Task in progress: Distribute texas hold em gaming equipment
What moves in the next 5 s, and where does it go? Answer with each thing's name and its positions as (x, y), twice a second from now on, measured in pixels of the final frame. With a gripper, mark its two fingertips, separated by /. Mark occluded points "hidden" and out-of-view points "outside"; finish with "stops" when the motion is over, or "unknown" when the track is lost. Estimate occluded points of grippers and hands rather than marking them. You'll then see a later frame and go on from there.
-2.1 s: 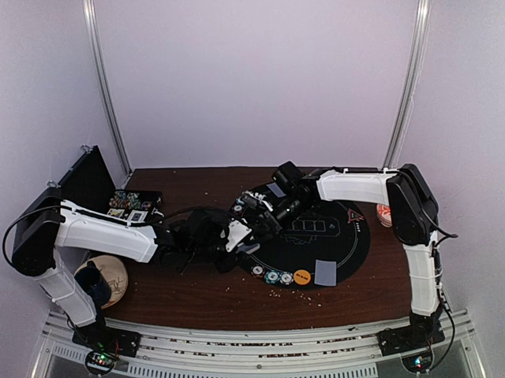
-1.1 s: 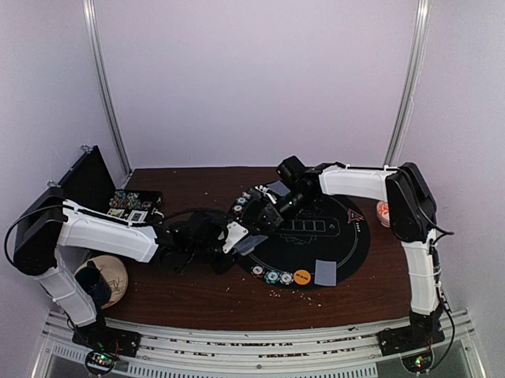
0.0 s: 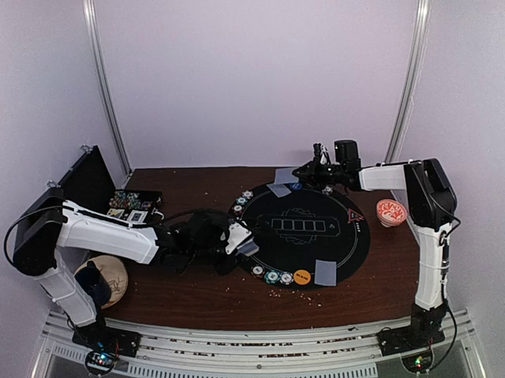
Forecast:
blue-backed playing card: (287, 176) (289, 165) (286, 179) (281, 184) (280, 186) stops
right gripper: (293, 172)/(293, 174) (294, 162)/(294, 165) (290, 175)/(291, 177) (287, 181)/(288, 183) (287, 184)/(289, 187) (287, 185)/(291, 189) (282, 188)/(289, 193) (282, 188)/(289, 194) (278, 194)/(286, 199) (269, 207)/(277, 211) (257, 225)/(265, 231)

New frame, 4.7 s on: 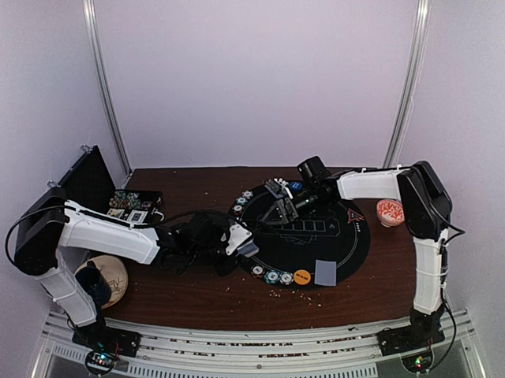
blue-backed playing card: (247, 246) (247, 247) (247, 248) (248, 248) (255, 245) (274, 237) (305, 239) (325, 253) (331, 266) (330, 271) (328, 269)
right gripper: (260, 220)/(268, 225) (254, 230)/(261, 236) (248, 238)/(254, 244) (249, 243)/(251, 245) (258, 238)/(260, 240) (278, 229)/(280, 231) (308, 229)/(310, 231) (327, 243)/(329, 244) (331, 256)/(333, 258) (329, 262)/(332, 262) (326, 260)/(329, 261)

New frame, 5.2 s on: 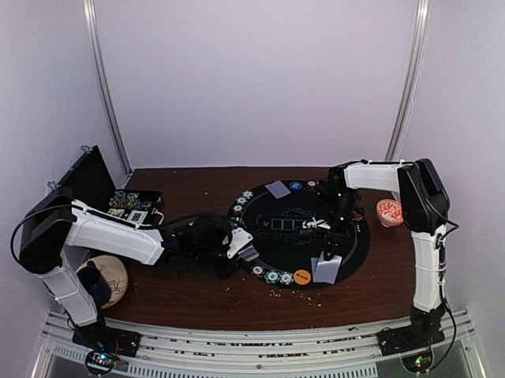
blue-backed playing card: (327, 268) (326, 268) (324, 269) (322, 266) (321, 261) (320, 262) (320, 262) (320, 263) (321, 266) (323, 273) (325, 280)
blue-backed playing card: (322, 270) (321, 270) (321, 269) (320, 262) (317, 246) (316, 247) (316, 248) (316, 249) (318, 254) (321, 262) (324, 270)
right gripper: (325, 259)/(328, 260) (322, 260)/(326, 261) (320, 261)/(324, 261) (320, 255)/(325, 256) (322, 242)/(327, 243) (316, 242)/(321, 242) (309, 242)/(314, 242) (309, 246)/(313, 246) (313, 254)/(317, 255) (316, 261)/(320, 262) (318, 268)/(322, 269)

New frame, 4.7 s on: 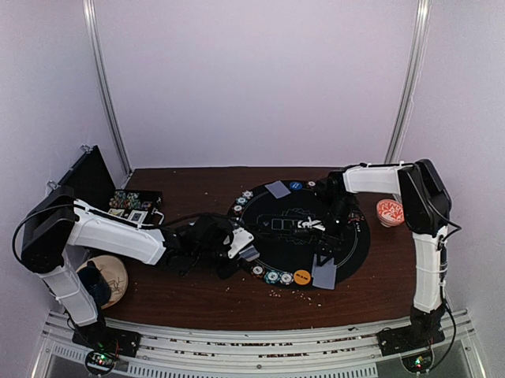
blue-backed playing card with black pips: (248, 251) (248, 251) (248, 251) (248, 251) (247, 249) (247, 247) (251, 249) (249, 248) (252, 247) (259, 245) (274, 226)
right gripper: (318, 265)/(322, 265) (319, 272)/(323, 272) (318, 247)/(327, 248) (293, 223)/(311, 230) (273, 226)/(291, 234) (256, 236)/(269, 245) (250, 239)/(261, 247) (252, 241)/(256, 245) (257, 238)/(260, 241) (264, 234)/(266, 237) (277, 216)/(280, 218)

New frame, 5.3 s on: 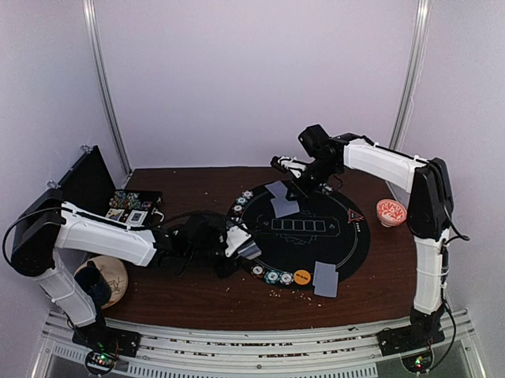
deck of blue-backed cards: (249, 250) (246, 245) (239, 234) stops
blue-backed playing card with black pips: (285, 206) (288, 197) (277, 209) (269, 216) (266, 217) stops
left gripper: (250, 243)/(245, 255) (248, 239)/(243, 251) (241, 228)/(237, 240) stops
right gripper: (288, 197)/(290, 198) (283, 195)/(286, 197) (272, 205)/(274, 207) (262, 213)/(264, 216) (258, 215)/(260, 217) (255, 216)/(259, 219) (253, 217)/(258, 222) (250, 217)/(257, 224) (245, 212)/(254, 220) (268, 180)/(278, 188) (249, 201)/(260, 209)

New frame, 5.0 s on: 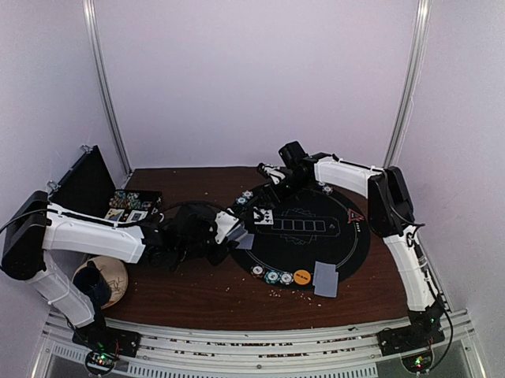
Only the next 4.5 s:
right gripper: (247, 202)/(259, 211) (252, 203)/(260, 210) (254, 203)/(262, 210) (256, 208)/(265, 211) (252, 215)/(262, 218) (248, 216)/(259, 221) (242, 216)/(254, 224) (237, 223)/(247, 231) (236, 232)/(244, 238) (240, 235)/(242, 237)

